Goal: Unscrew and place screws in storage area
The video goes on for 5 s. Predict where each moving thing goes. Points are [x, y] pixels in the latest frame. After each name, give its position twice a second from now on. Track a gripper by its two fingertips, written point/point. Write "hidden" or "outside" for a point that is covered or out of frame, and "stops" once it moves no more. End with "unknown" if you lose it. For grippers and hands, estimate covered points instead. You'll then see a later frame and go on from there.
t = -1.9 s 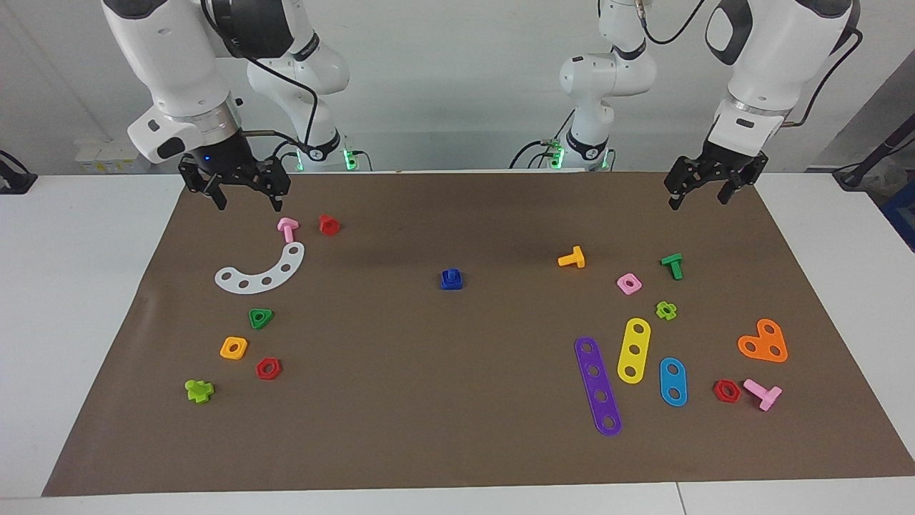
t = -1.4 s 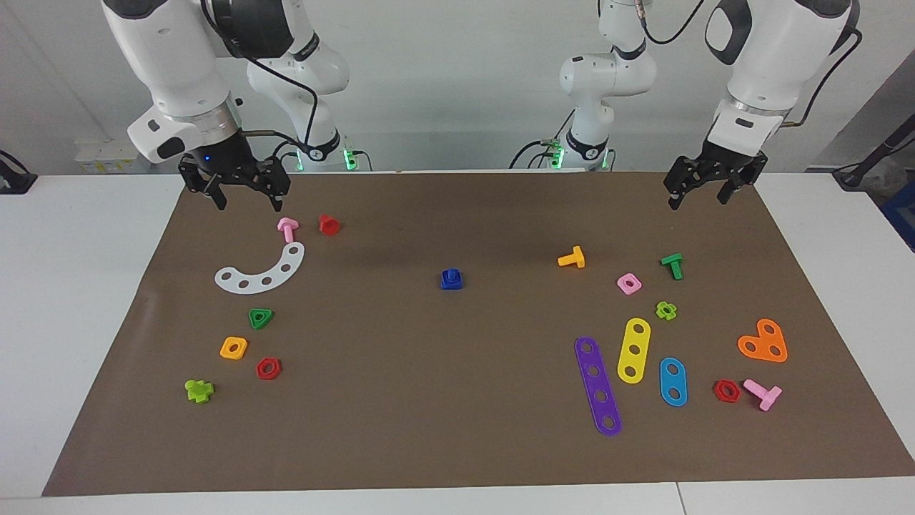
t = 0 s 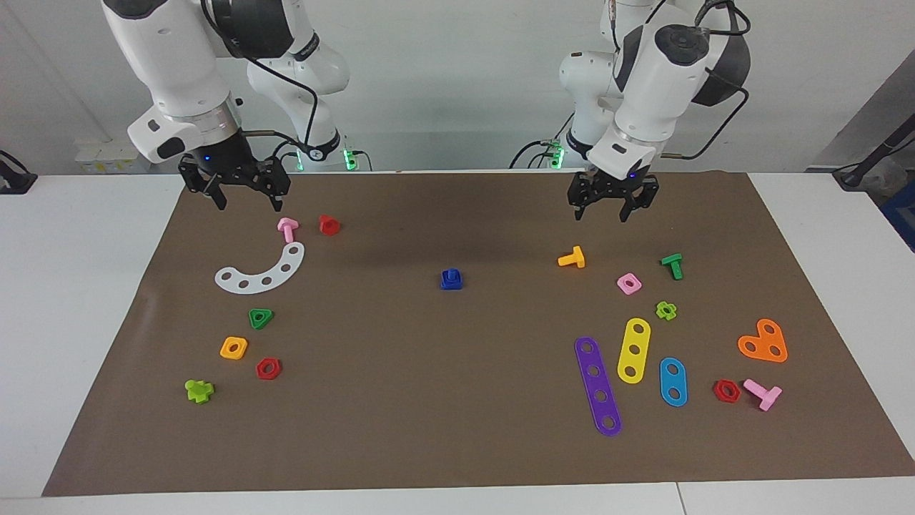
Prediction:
blue square nut: [452, 278] [452, 278] [452, 278] [452, 278] [452, 278] [452, 278] [452, 278] [452, 278] [451, 277] [450, 274] [474, 282]
robot's left gripper: [576, 219]/[617, 220] [513, 243]/[552, 243] [474, 258]/[510, 259] [446, 274]/[479, 275] [438, 279]/[468, 280] [438, 278]/[466, 279] [438, 276]/[461, 278] [440, 277]/[459, 278] [440, 277]/[458, 278] [437, 272]/[456, 273] [458, 279]/[478, 278]
robot's right gripper: [225, 205]/[277, 207] [225, 205]/[277, 207] [225, 205]/[277, 207] [225, 205]/[277, 207] [225, 205]/[277, 207] [225, 205]/[277, 207] [225, 205]/[277, 207] [224, 205]/[276, 207] [224, 205]/[276, 207] [227, 205]/[279, 207] [251, 211]/[302, 210]

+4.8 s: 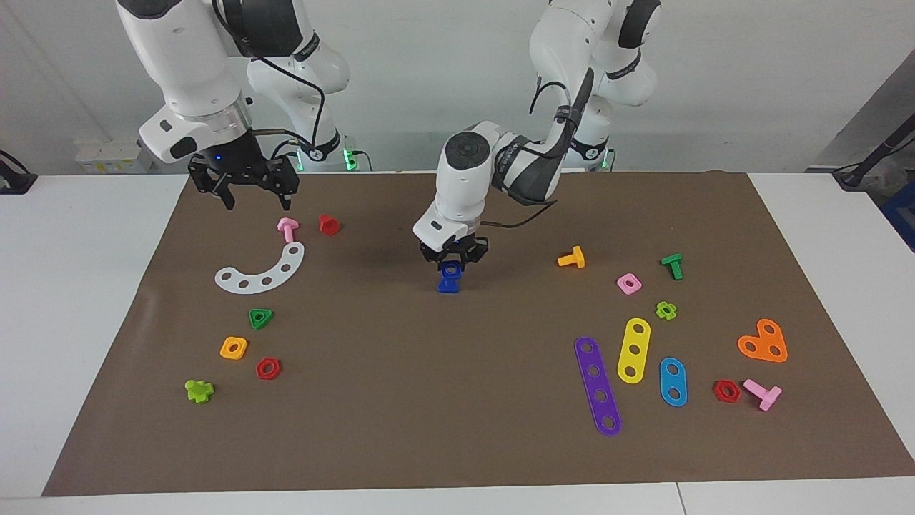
blue square nut: [452, 270] [494, 288] [538, 294] [582, 297] [596, 302] stops
blue triangle-head screw: [449, 285] [449, 285] [449, 285] [449, 285] [449, 285] [449, 285] [448, 285] [447, 287] [371, 300] [316, 310] [304, 314]
robot's left gripper: [440, 268]/[460, 268] [481, 288]/[501, 285] [528, 292]/[548, 290] [578, 295]/[597, 295] [584, 299]/[603, 299] [584, 300]/[612, 299] [584, 291]/[620, 290] [612, 273]/[648, 269] [648, 233]/[687, 229] [687, 201]/[730, 194] [684, 197]/[728, 191]
robot's right gripper: [233, 205]/[285, 206] [286, 222]/[334, 220] [352, 233]/[396, 230] [404, 261]/[444, 257] [436, 272]/[471, 267] [436, 277]/[468, 273] [441, 282]/[458, 280] [436, 288]/[444, 287] [356, 299]/[365, 299] [306, 308]/[314, 309] [294, 314]/[302, 314]

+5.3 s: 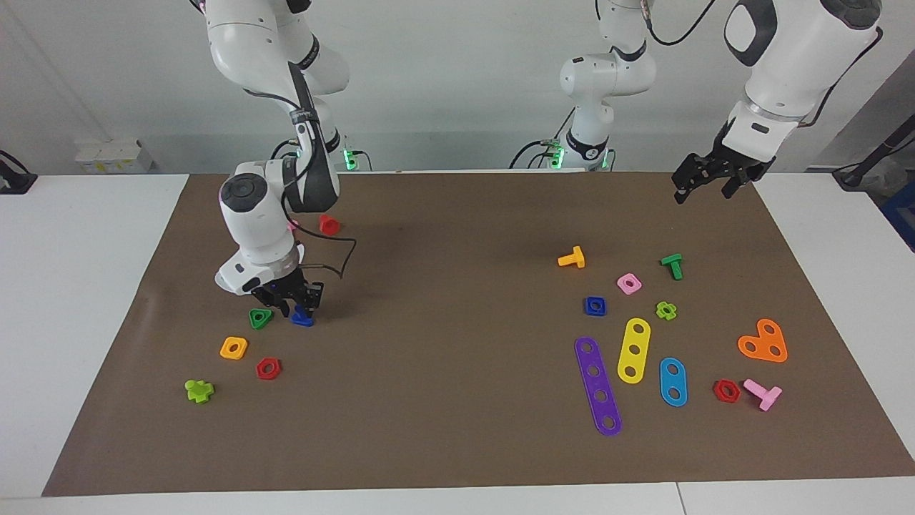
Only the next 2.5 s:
robot's right gripper: [288, 314]/[308, 315] [263, 297]/[306, 299] [231, 234]/[279, 237] [194, 187]/[244, 192] [205, 181]/[256, 186] [210, 181]/[261, 185]

